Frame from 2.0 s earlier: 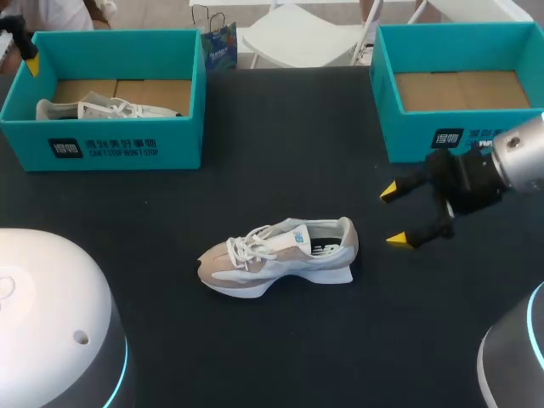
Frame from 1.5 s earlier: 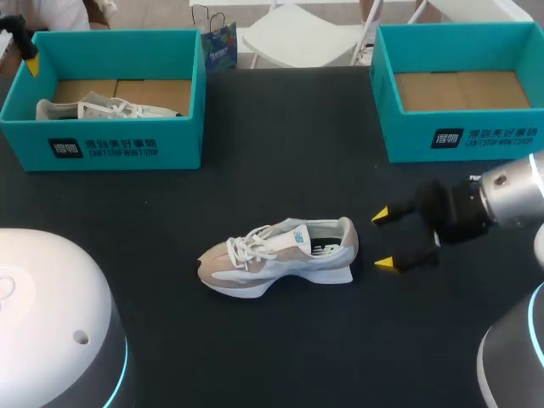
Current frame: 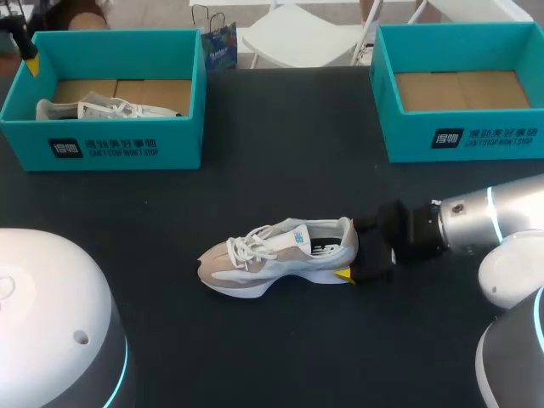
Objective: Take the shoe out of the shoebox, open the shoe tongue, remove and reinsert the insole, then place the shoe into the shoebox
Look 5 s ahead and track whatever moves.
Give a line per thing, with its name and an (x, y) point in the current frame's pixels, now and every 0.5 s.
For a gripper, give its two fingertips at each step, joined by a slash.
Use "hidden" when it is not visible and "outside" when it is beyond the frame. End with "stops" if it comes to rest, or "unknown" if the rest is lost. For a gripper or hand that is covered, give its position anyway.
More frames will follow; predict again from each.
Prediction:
robot's left gripper: (33, 77)/outside (33, 77)/outside (33, 77)/outside (42, 75)/outside (93, 73)/(50, 94) (94, 72)/(62, 103) (142, 85)/(132, 119) (173, 103)/(189, 132) (174, 102)/(194, 127) (195, 122)/(235, 138) (221, 173)/(269, 185)
robot's right gripper: (337, 277)/(340, 240) (328, 280)/(329, 243) (326, 278)/(325, 246) stops

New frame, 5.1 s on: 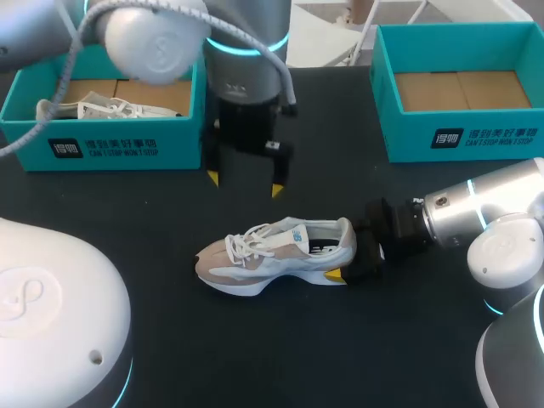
robot's left gripper: (222, 182)/(271, 192) (232, 197)/(280, 208) (250, 224)/(299, 228) (266, 230)/(312, 233) (267, 240)/(311, 244) (257, 246)/(300, 252) (251, 243)/(276, 246) (250, 243)/(252, 243) (222, 251)/(224, 252) (199, 260)/(217, 260) (175, 264)/(219, 264)

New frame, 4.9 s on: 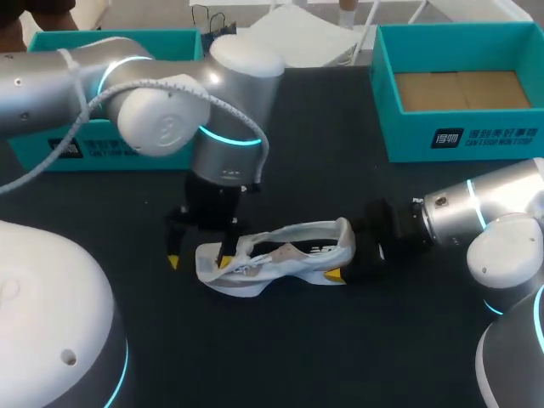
robot's left gripper: (178, 267)/(215, 267) (176, 242)/(225, 250) (209, 201)/(252, 225) (265, 189)/(285, 219) (290, 198)/(290, 199) (279, 217)/(279, 218) (286, 235)/(286, 236) (292, 229)/(292, 230) (311, 233)/(311, 233) (317, 235)/(317, 235) (316, 241)/(316, 242)

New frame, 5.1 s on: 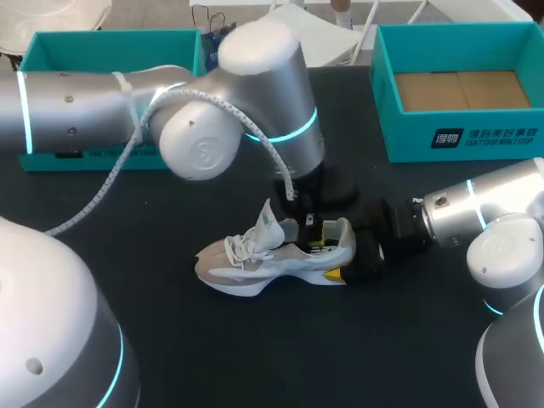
blue and black insole: (277, 258) (277, 258) (277, 258) (277, 258) (277, 258) (277, 257) (275, 251) (274, 244) (292, 234) (309, 232) (313, 233)
robot's left gripper: (318, 245)/(317, 246) (312, 259)/(312, 260) (307, 266)/(306, 267) (306, 260)/(303, 271) (306, 257)/(302, 273) (302, 262)/(302, 264) (293, 253)/(293, 254) (282, 237)/(282, 238) (300, 225)/(300, 226) (324, 224)/(324, 226) (329, 225)/(329, 242)

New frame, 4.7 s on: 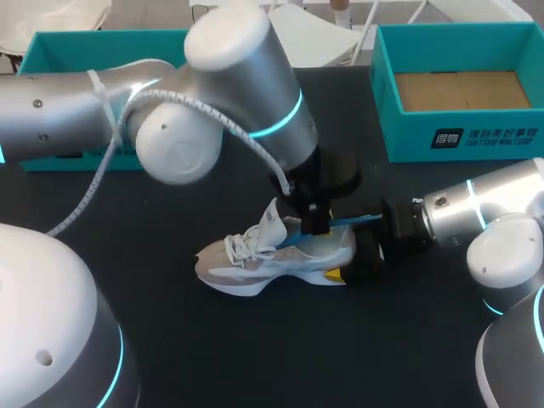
blue and black insole: (313, 234) (313, 233) (313, 232) (317, 227) (326, 204) (331, 162) (313, 160) (318, 147) (331, 122) (330, 130) (330, 138)
robot's left gripper: (327, 226)/(327, 234) (328, 224)/(329, 243) (330, 219)/(331, 236) (334, 228)/(334, 230) (348, 204)/(348, 206) (349, 155)/(350, 157) (331, 150)/(332, 152) (333, 128)/(333, 129) (344, 95)/(345, 95) (348, 101)/(348, 100) (337, 79)/(337, 78)

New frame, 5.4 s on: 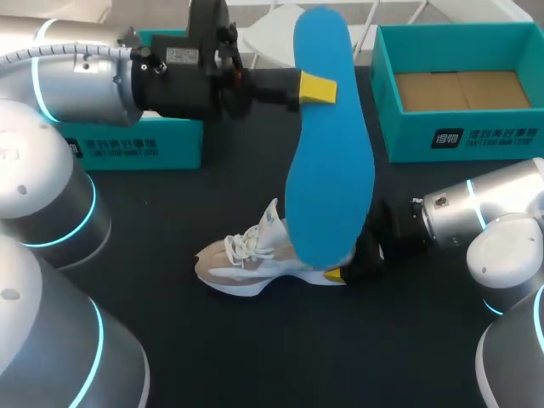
blue and black insole: (330, 145) (330, 152) (329, 155) stops
robot's left gripper: (335, 97)/(335, 96) (341, 106)/(341, 104) (333, 107)/(334, 106) stops
robot's right gripper: (325, 278)/(324, 246) (325, 278)/(324, 246) (325, 278)/(324, 246) (325, 278)/(324, 246) (325, 278)/(324, 246) (327, 278)/(326, 242) (336, 274)/(335, 236) (347, 265)/(345, 225) (346, 259)/(346, 217) (344, 262)/(344, 220) (343, 259)/(338, 219)

